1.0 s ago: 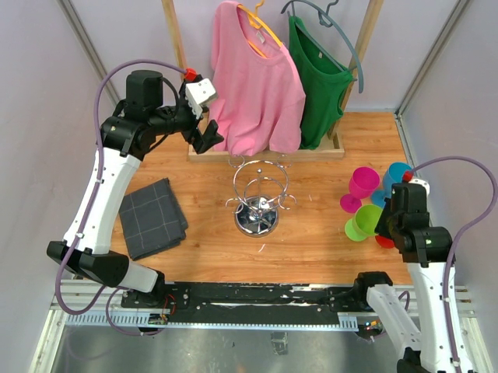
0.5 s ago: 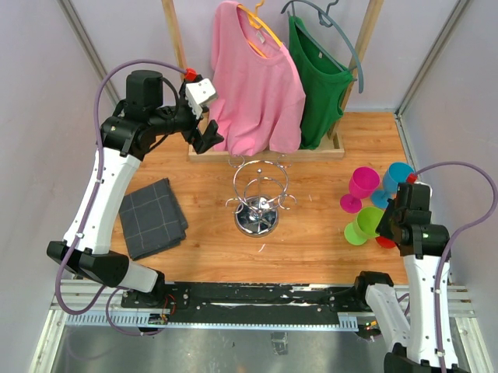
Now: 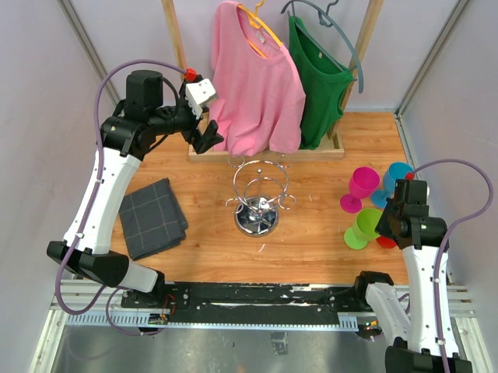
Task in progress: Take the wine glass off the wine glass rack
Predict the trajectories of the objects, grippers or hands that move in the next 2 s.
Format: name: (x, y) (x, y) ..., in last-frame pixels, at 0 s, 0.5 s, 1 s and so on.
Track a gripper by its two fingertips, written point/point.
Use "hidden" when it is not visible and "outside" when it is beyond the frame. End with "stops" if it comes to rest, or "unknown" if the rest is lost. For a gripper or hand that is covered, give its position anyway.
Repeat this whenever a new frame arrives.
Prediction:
robot's left gripper: (208, 111)/(224, 138) (208, 111)/(224, 138) (207, 111)/(224, 137) (179, 124)/(204, 136) (162, 124)/(189, 128)
robot's right gripper: (385, 230)/(386, 230) (379, 228)/(393, 234) (386, 204)/(420, 220) (356, 141)/(390, 146) (342, 131)/(372, 134)

